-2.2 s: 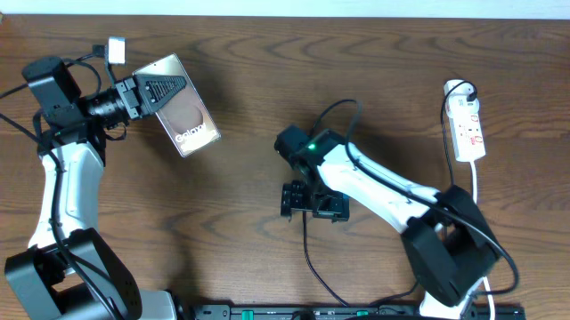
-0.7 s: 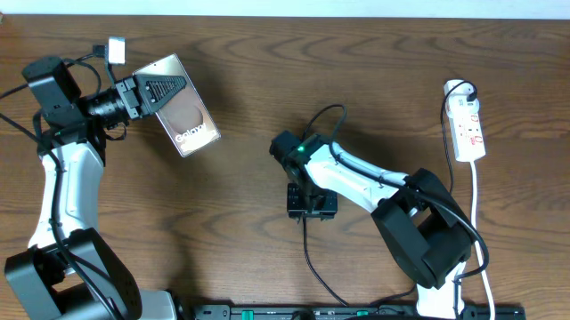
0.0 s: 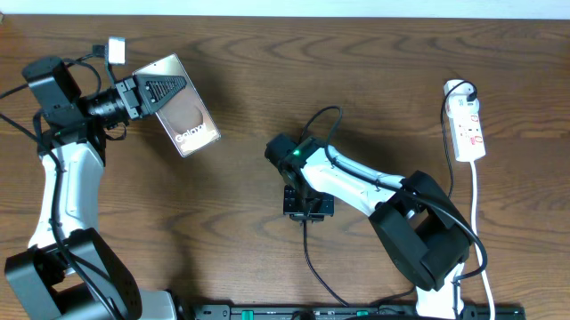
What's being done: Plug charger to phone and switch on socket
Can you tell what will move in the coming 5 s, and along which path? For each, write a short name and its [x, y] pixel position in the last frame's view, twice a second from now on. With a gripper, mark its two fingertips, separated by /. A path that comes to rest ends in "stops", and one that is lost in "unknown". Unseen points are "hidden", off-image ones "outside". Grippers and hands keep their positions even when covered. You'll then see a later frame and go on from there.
Galaxy smartphone: [178, 105] [178, 105] [178, 105] [178, 105] [178, 105] [185, 107] [195, 109] stops
black charging cable: [404, 293] [404, 293] [404, 293] [400, 279] [394, 260] [384, 249] [377, 241] [375, 238] stops
robot's left gripper: [184, 81]/[184, 81] [184, 81]/[184, 81] [184, 81]/[184, 81] [184, 81]/[184, 81] [184, 81]/[184, 81] [185, 83]/[185, 83] [204, 86]/[204, 86] stops
robot's right gripper: [303, 220]/[311, 220] [305, 220]/[310, 221] [308, 221]/[308, 221] [284, 217]/[284, 217] [252, 194]/[252, 194] [236, 186]/[236, 186] [231, 178]/[231, 178] [226, 170]/[226, 170] [220, 169]/[220, 169] stops

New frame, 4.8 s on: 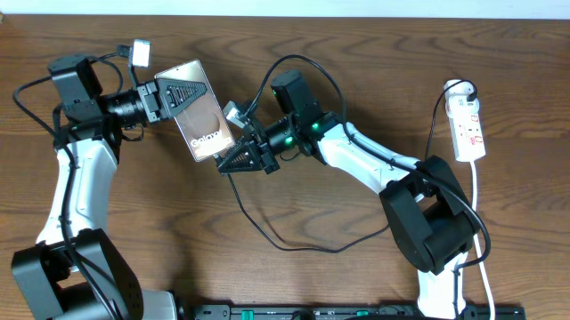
Galaxy smartphone: [196, 110] [196, 110] [195, 109] [195, 107] [195, 105] [196, 102] [193, 99] [166, 76] [158, 66] [158, 66] [168, 66]
black charging cable: [372, 236] [372, 236] [372, 235] [372, 235] [372, 235] [371, 235] [370, 234] [361, 222] [352, 212] stops
robot's left gripper: [204, 87]/[205, 87] [204, 87]/[204, 87] [204, 86]/[204, 86] [203, 85]/[203, 85] [207, 81]/[207, 81] [207, 79]/[207, 79] [206, 78]/[206, 78] [167, 49]/[168, 49] [160, 38]/[160, 37] [162, 38]/[162, 38] [170, 40]/[170, 39]
robot's right gripper: [220, 169]/[220, 169] [220, 168]/[220, 168] [220, 167]/[220, 167] [223, 163]/[223, 163] [221, 158]/[221, 158] [220, 157]/[220, 157] [220, 157]/[220, 157] [217, 144]/[217, 144] [205, 124]/[205, 124] [204, 133]/[204, 133] [205, 134]/[205, 134]

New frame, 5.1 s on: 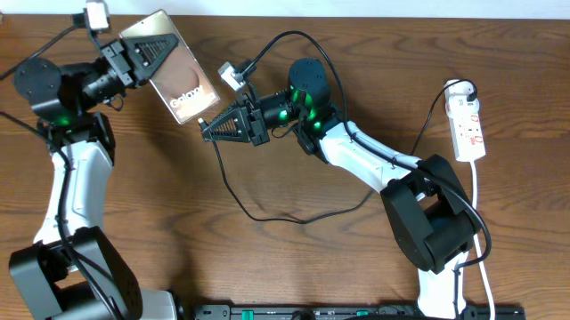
robot's left gripper: [176, 39]/[176, 39] [174, 39]/[174, 39] [175, 41]/[175, 41] [177, 45]/[178, 45] [178, 45]/[178, 45] [178, 46]/[178, 45] [182, 47]/[182, 47] [183, 49]/[183, 49] [183, 48]/[183, 48] [189, 48]/[189, 48] [189, 47]/[189, 47]

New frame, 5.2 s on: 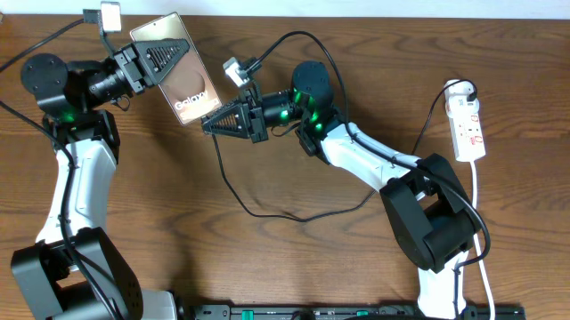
Galaxy smartphone: [177, 68] [178, 74] [179, 79] [178, 86] [171, 96] [175, 105] [176, 123] [175, 141] [173, 150] [177, 148] [182, 145]
black charging cable: [351, 210] [352, 209] [353, 209] [353, 210] [353, 215] [353, 220] [356, 227] [360, 232] [358, 234] [361, 234] [363, 235]
robot's left gripper: [189, 46]/[189, 46] [189, 45]/[189, 46] [202, 60]/[202, 61] [183, 61]/[183, 61] [175, 75]/[175, 75] [176, 86]/[176, 85] [176, 123]/[176, 122] [171, 137]/[171, 136] [161, 149]/[164, 143] [159, 153]/[165, 138] [157, 158]/[167, 135]
robot's right gripper: [205, 125]/[205, 125] [205, 123]/[205, 123] [209, 107]/[212, 90] [209, 104]/[213, 87] [216, 98]/[220, 81] [219, 98]/[222, 82] stops

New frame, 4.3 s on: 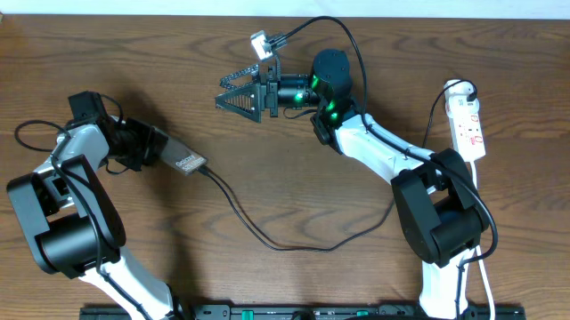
robot's left gripper: [160, 151]/[164, 139] [158, 156]/[166, 135] [148, 166]/[169, 141] [175, 112]/[214, 103] [219, 97]/[260, 99] stops
robot's right gripper: [219, 100]/[222, 84] [219, 100]/[222, 84] [220, 106]/[233, 103] [271, 87]/[306, 93] [453, 38]/[485, 57] [507, 59]/[539, 75] [503, 81]/[540, 96] [473, 98]/[502, 110] [455, 92]/[483, 100] [455, 96]/[485, 106] [446, 106]/[474, 117]

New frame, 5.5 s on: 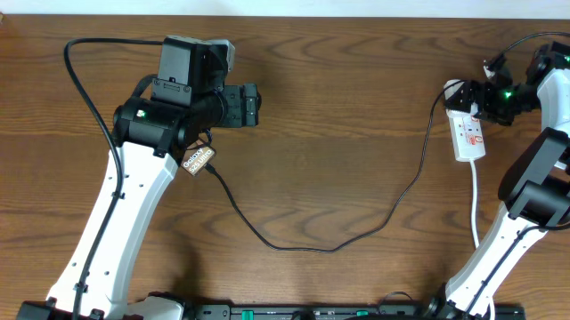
robot's right gripper: [447, 104]/[475, 114] [445, 106]/[474, 116] [442, 105]/[472, 113] [442, 106]/[472, 114] [445, 107]/[475, 117] [444, 107]/[475, 116] [443, 106]/[474, 116] [442, 104]/[472, 115] [442, 104]/[472, 115] [441, 104]/[471, 116] [468, 103]/[503, 122]

